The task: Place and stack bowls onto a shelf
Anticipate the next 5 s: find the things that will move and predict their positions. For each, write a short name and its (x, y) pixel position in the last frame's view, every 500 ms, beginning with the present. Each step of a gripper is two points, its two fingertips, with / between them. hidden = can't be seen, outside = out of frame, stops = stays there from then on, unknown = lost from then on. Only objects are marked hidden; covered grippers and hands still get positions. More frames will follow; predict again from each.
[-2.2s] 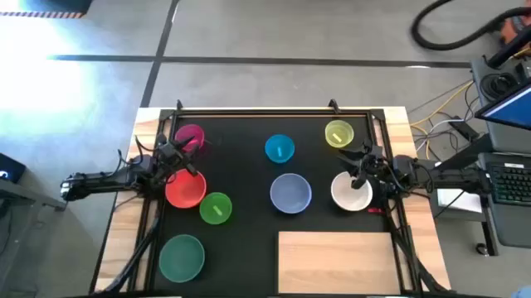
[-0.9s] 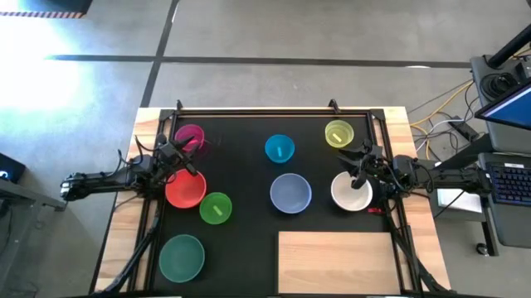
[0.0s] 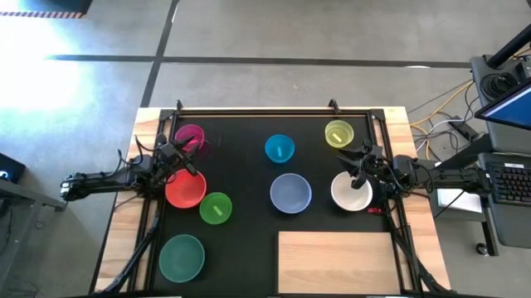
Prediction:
left gripper: (194, 137)/(199, 145) (194, 137)/(199, 145) (194, 137)/(199, 145) (194, 136)/(199, 145) (193, 135)/(199, 144) (190, 131)/(197, 138) (188, 133)/(196, 140) (185, 134)/(196, 141) (183, 135)/(194, 142) (182, 137)/(193, 144) (183, 142)/(190, 145)

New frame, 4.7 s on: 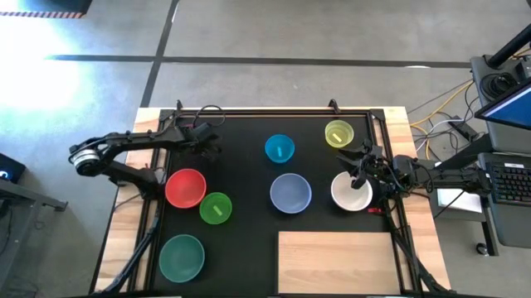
pink translucent bowl: (190, 138) (190, 138) (196, 132) hidden (251, 131) (262, 150) (268, 158) (265, 144) (269, 138) (273, 132) (274, 125)
left gripper: (182, 139)/(193, 145) (184, 143)/(188, 146) (192, 138)/(195, 141) (216, 132)/(218, 135) (245, 134)/(246, 137) (252, 150)/(252, 153) (257, 155)/(256, 159) (257, 146)/(258, 149) (262, 143)/(263, 145) (267, 138)/(268, 141) (269, 132)/(272, 134)
right gripper: (336, 156)/(339, 149) (336, 156)/(339, 149) (336, 156)/(339, 149) (336, 156)/(339, 149) (336, 156)/(339, 149) (334, 161)/(335, 153) (329, 164)/(329, 155) (318, 159)/(319, 150) (306, 148)/(307, 140) (296, 138)/(297, 129) (290, 133)/(291, 124)

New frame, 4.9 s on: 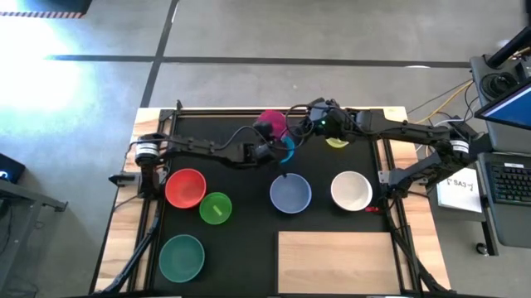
pink translucent bowl: (272, 125) (280, 125) (278, 123) (280, 123) (279, 124) (279, 125) (283, 124) (286, 123) stops
left gripper: (268, 132)/(270, 134) (275, 132)/(277, 133) (272, 131)/(275, 132) (274, 130)/(276, 132) (274, 130)/(276, 132) (274, 130)/(276, 132) (276, 130)/(279, 132) (278, 129)/(281, 131) (279, 129)/(281, 131) stops

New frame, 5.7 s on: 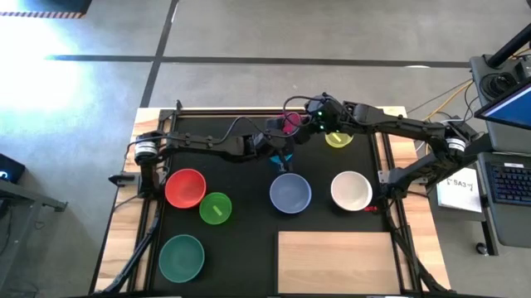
pink translucent bowl: (290, 125) (294, 125) (304, 129) (312, 142) (312, 184) (332, 229) (356, 255) (366, 266) (369, 271) stops
left gripper: (280, 126)/(288, 133) (280, 124)/(290, 133) (279, 123)/(290, 133) (275, 124)/(286, 135) (266, 126)/(274, 138) (259, 127)/(266, 140) stops
right gripper: (300, 125)/(300, 123) (303, 124)/(302, 122) (312, 125)/(311, 122) (320, 135)/(319, 132) (320, 175)/(318, 173) (338, 218)/(335, 216) (358, 242)/(355, 240) (367, 251)/(363, 250) (371, 257)/(361, 250) (364, 234)/(353, 226) (343, 184)/(337, 173)

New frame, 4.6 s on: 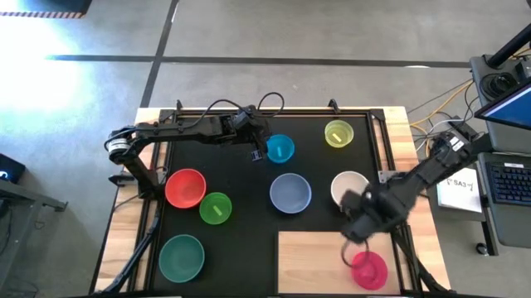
yellow translucent bowl: (339, 133) (339, 133) hidden hidden hidden (339, 140) (332, 157) (326, 174) (352, 207) (368, 231) (365, 257)
left gripper: (256, 127)/(262, 140) (256, 127)/(262, 140) (255, 128)/(261, 142) (254, 127)/(261, 141) (254, 127)/(261, 140) (254, 127)/(261, 140) (256, 131)/(261, 144) (257, 136)/(261, 149) (267, 144)/(262, 155) (270, 147)/(263, 155) (267, 152)/(265, 155)
right gripper: (363, 229)/(352, 221) (338, 172)/(334, 161) (335, 145)/(330, 134) (335, 144)/(331, 136) (334, 142)/(331, 138) (333, 145)/(330, 142) (329, 161)/(327, 158) (325, 176)/(323, 174) (346, 207)/(344, 204) (359, 229)/(357, 227) (358, 253)/(355, 251)

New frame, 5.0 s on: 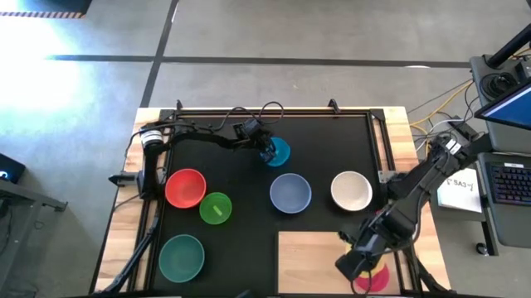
yellow translucent bowl: (365, 257) (366, 260) hidden hidden hidden hidden (373, 272) hidden hidden hidden hidden
right gripper: (358, 253)/(355, 251) (359, 258)/(356, 256) (361, 262)/(358, 260) (362, 267)/(360, 264) (364, 271)/(362, 268) (364, 271)/(362, 268) (364, 270)/(361, 268) (363, 268)/(361, 266) (364, 268)/(360, 265) (364, 269)/(355, 265) (365, 272)/(353, 267)

